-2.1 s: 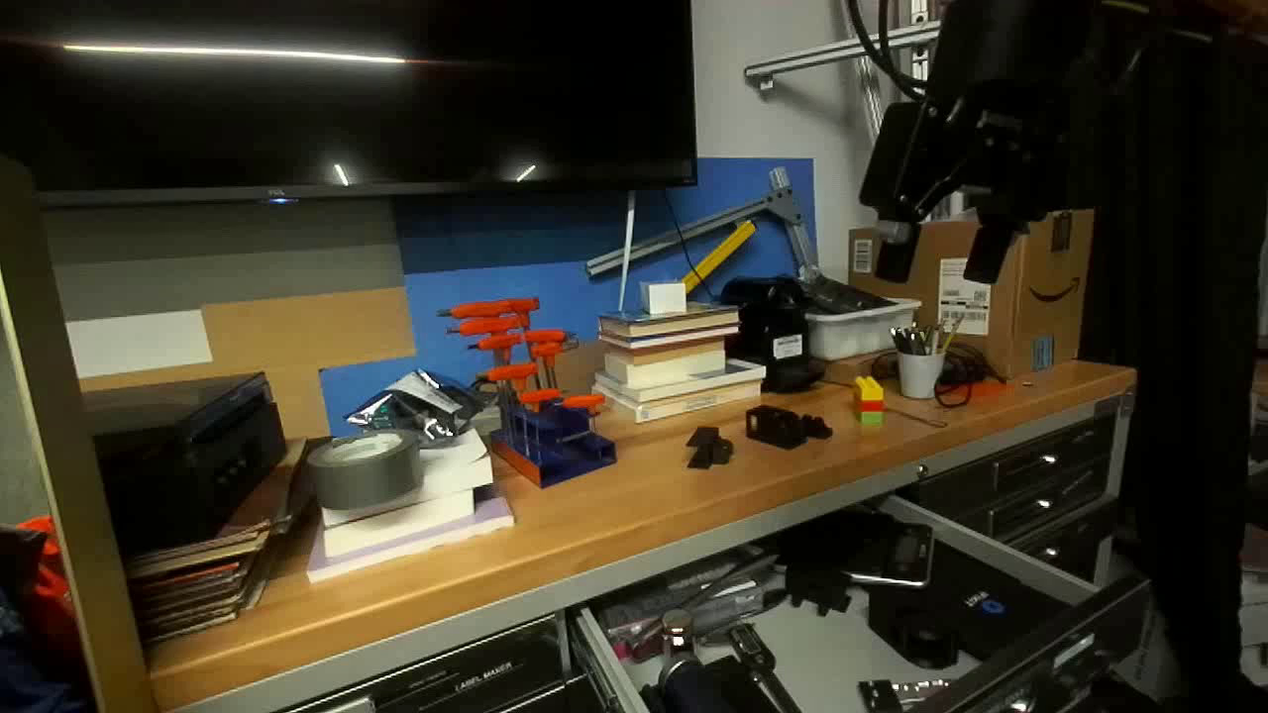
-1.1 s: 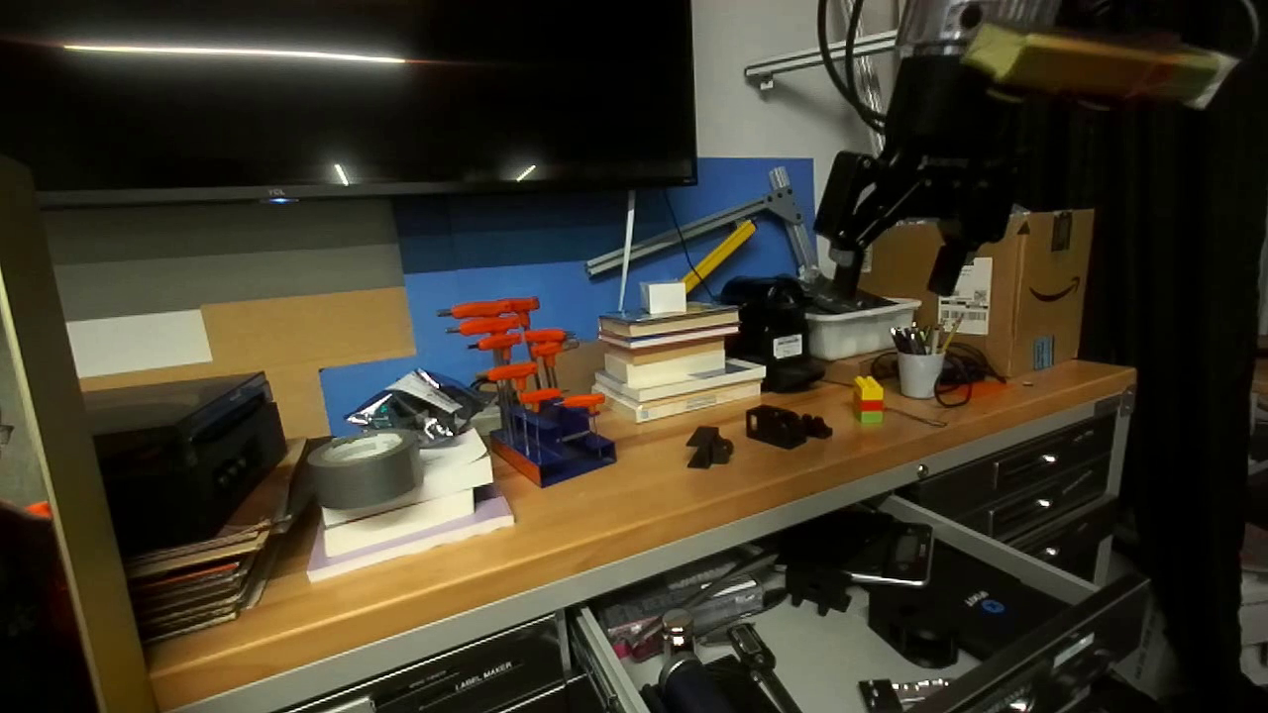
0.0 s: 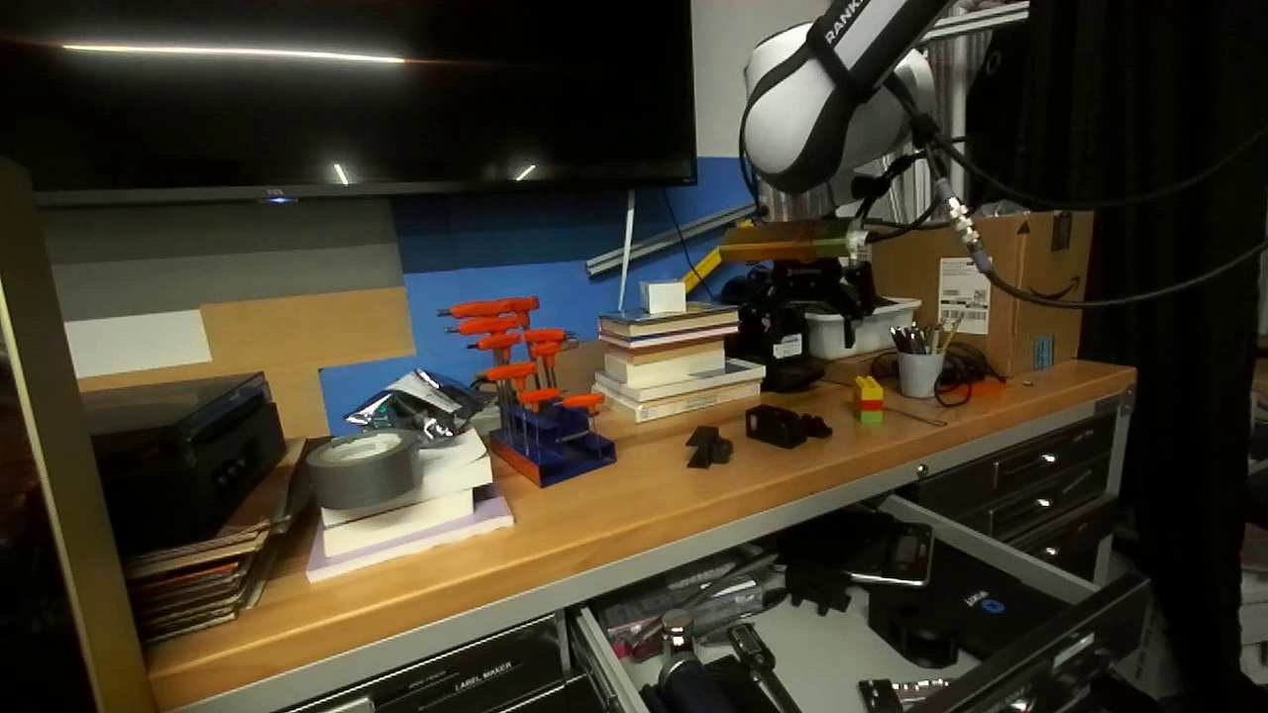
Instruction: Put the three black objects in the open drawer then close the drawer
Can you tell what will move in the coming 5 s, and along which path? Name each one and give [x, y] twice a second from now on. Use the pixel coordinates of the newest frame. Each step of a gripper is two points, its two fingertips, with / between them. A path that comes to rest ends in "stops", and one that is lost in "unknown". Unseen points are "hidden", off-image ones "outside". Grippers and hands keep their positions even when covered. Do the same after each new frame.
small black block: [814, 426] [814, 426] [814, 426] [814, 426] [814, 426] [814, 426] [814, 426] [818, 431] [831, 449] [848, 494] [861, 555]
gripper: [848, 344]/[782, 341] [845, 371]/[794, 362] [850, 390]/[806, 377] [845, 421]/[803, 406] [843, 426]/[804, 410] [830, 421]/[800, 408] [820, 421]/[808, 416] [821, 423]/[808, 418] [838, 439]/[821, 434] [859, 482]/[838, 477] [871, 564]/[845, 558]

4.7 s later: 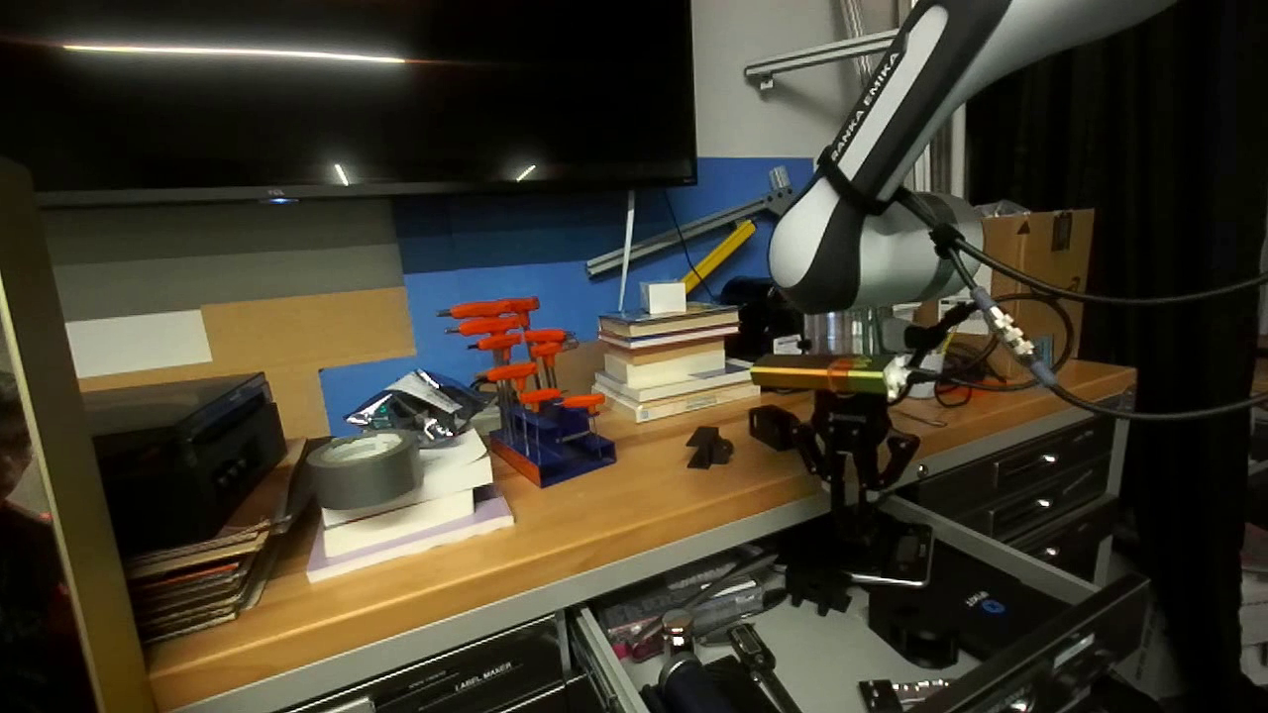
small black block: [854, 521] [867, 584] [880, 647] [882, 661] stops
boxy black plastic part: [775, 426] [775, 426] [775, 426] [775, 426] [775, 426] [775, 426] [775, 426] [775, 426] [778, 426] [785, 432] [791, 452]
gripper: [866, 518]/[843, 513] [877, 602]/[849, 593] [889, 639]/[862, 627] [932, 649]/[873, 626] [912, 592]/[827, 567] [829, 447]/[757, 439] [796, 386]/[734, 390] [803, 403]/[751, 415] [810, 415]/[764, 429] [793, 430]/[769, 438] [793, 443]/[767, 452]

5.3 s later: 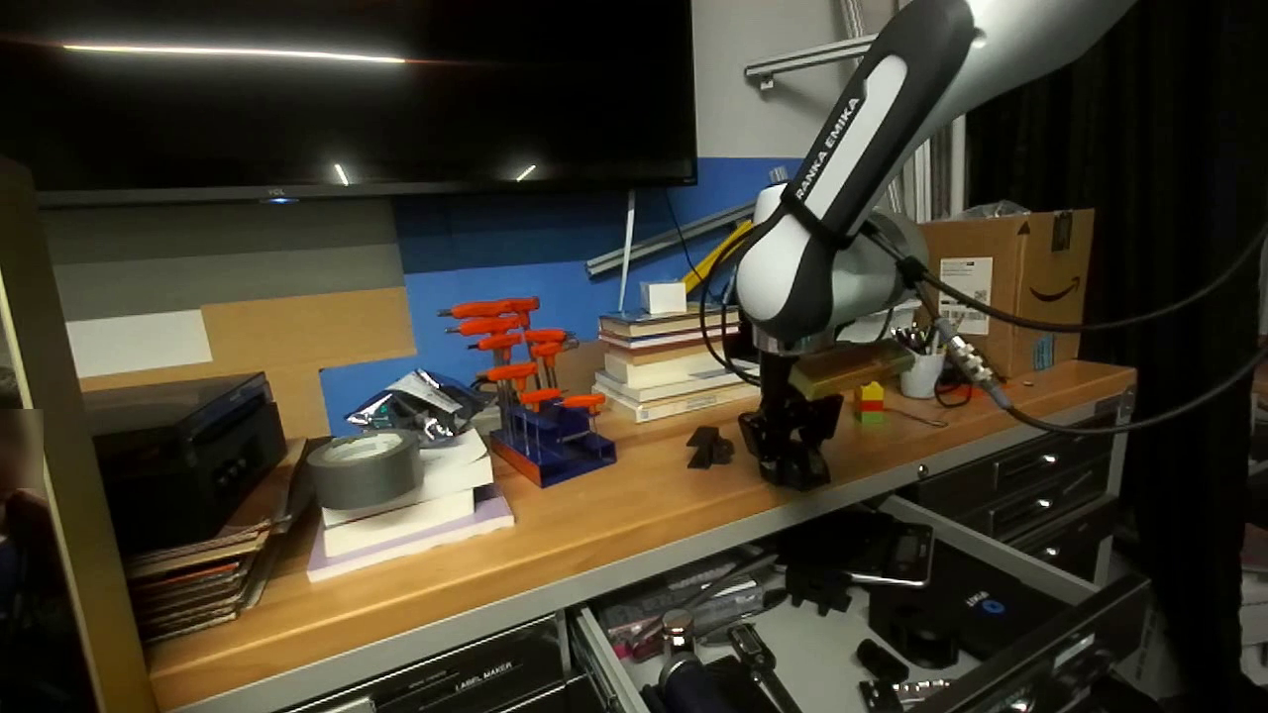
boxy black plastic part: [795, 465] [809, 536] [816, 600] [811, 646] [808, 669] stops
gripper: [805, 470]/[777, 482] [832, 532]/[799, 546] [812, 585]/[775, 599] [821, 646]/[784, 660] [823, 673]/[780, 685] [826, 597]/[753, 610] [774, 461]/[702, 463] [745, 419]/[676, 417] [726, 436]/[664, 432] [732, 435]/[675, 431] [734, 439]/[678, 435]

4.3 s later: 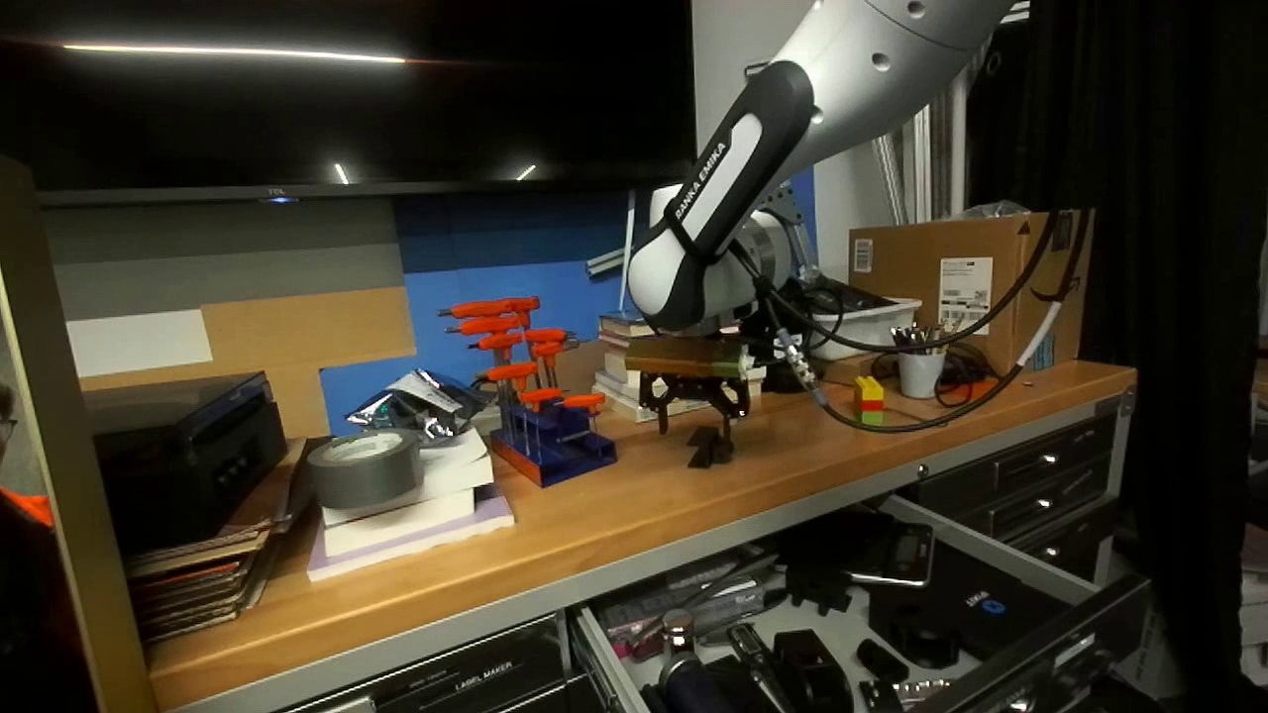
angular black bracket: [707, 448] [707, 448] [707, 448] [706, 448] [697, 448] [700, 451] [755, 465] [805, 495] [831, 572] [811, 581] [799, 592]
gripper: [726, 437]/[668, 432] [734, 438]/[679, 433] [733, 440]/[676, 436] [724, 458]/[667, 452] [713, 462]/[669, 457] [699, 457]/[678, 454] [747, 466]/[724, 467] [821, 494]/[795, 498] [852, 563]/[829, 572] [807, 616]/[790, 629] [794, 593]/[783, 604]

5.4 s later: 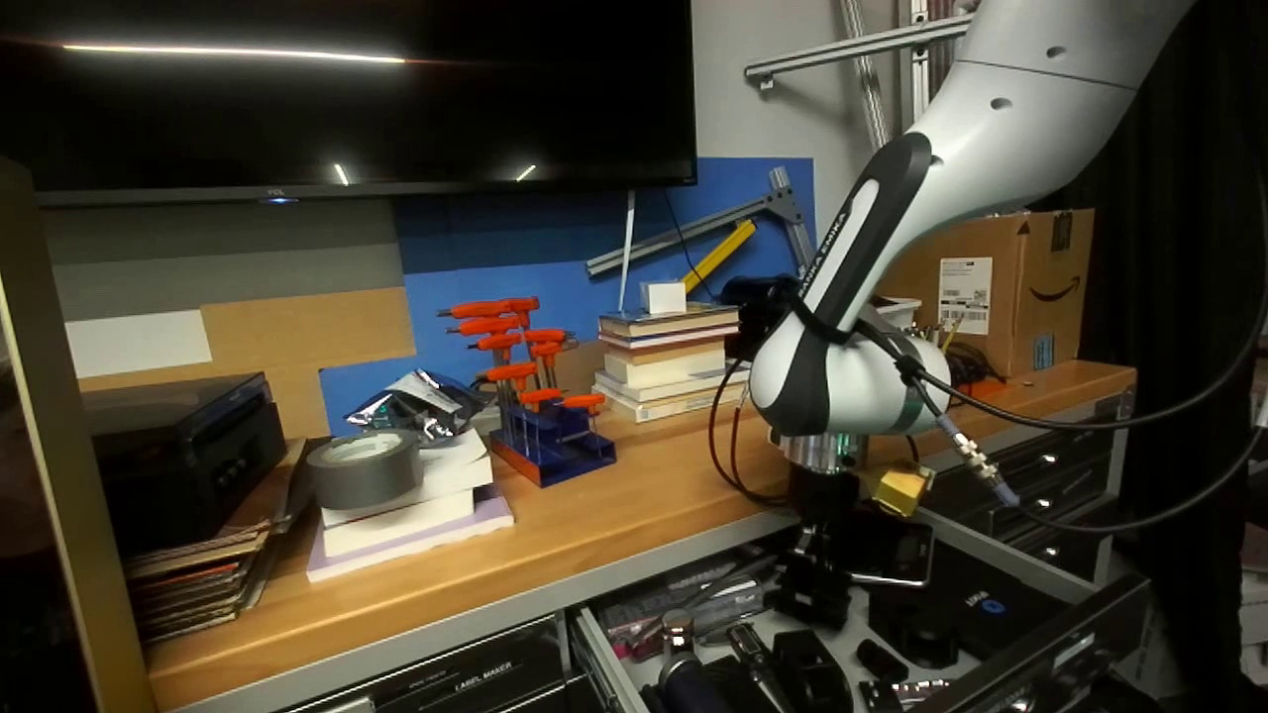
small black block: [882, 662] [882, 662] [882, 662] [882, 662] [882, 662] [882, 662] [882, 662] [867, 650] [815, 616] hidden hidden
boxy black plastic part: [808, 669] [808, 669] [808, 669] [808, 669] [808, 669] [808, 669] [808, 669] [797, 663] [762, 631] [716, 594] [713, 592]
angular black bracket: [808, 602] [814, 632] [814, 632] [814, 632] [814, 632] [814, 632] [814, 632] [803, 621] [766, 591] hidden hidden
black metal drawer with grey interior: [852, 630] [852, 630] [852, 630] [852, 630] [852, 630] [852, 630] [852, 630] [840, 626] [803, 618] [765, 605] [763, 604]
gripper: [814, 608]/[806, 620] [823, 590]/[795, 612] [848, 530]/[792, 545] [962, 527]/[885, 540] [1065, 572]/[958, 579] [1086, 665]/[965, 647] outside/[923, 662] outside/[903, 662] [876, 691]/[814, 629] [796, 657]/[743, 601] [820, 597]/[759, 554]

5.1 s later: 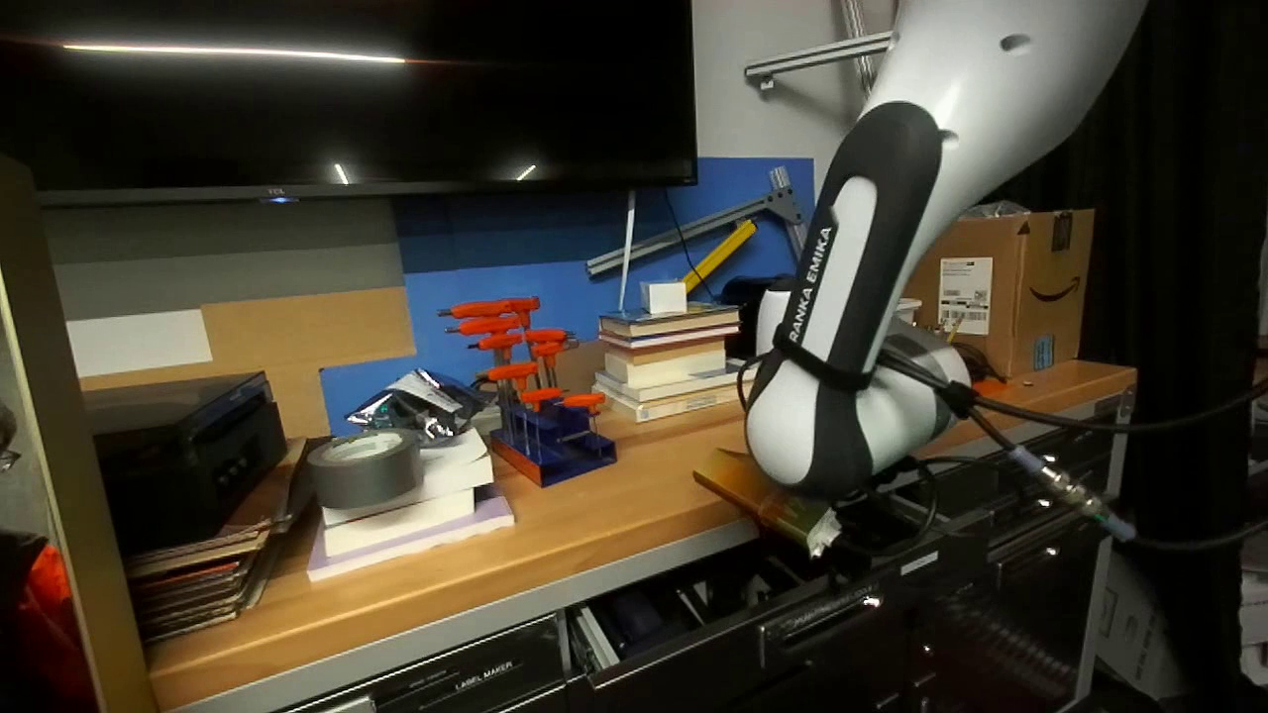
black metal drawer with grey interior: [763, 604] [763, 604] [763, 604] [762, 604] [751, 597] [741, 588] stops
gripper: [831, 589]/[767, 549] [924, 576]/[838, 565] [982, 646]/[881, 641] outside outside/[803, 705] [801, 702]/[739, 656] outside/[705, 666] [787, 710]/[727, 663] [944, 639]/[852, 631] [979, 502]/[882, 523] [998, 368]/[907, 398]

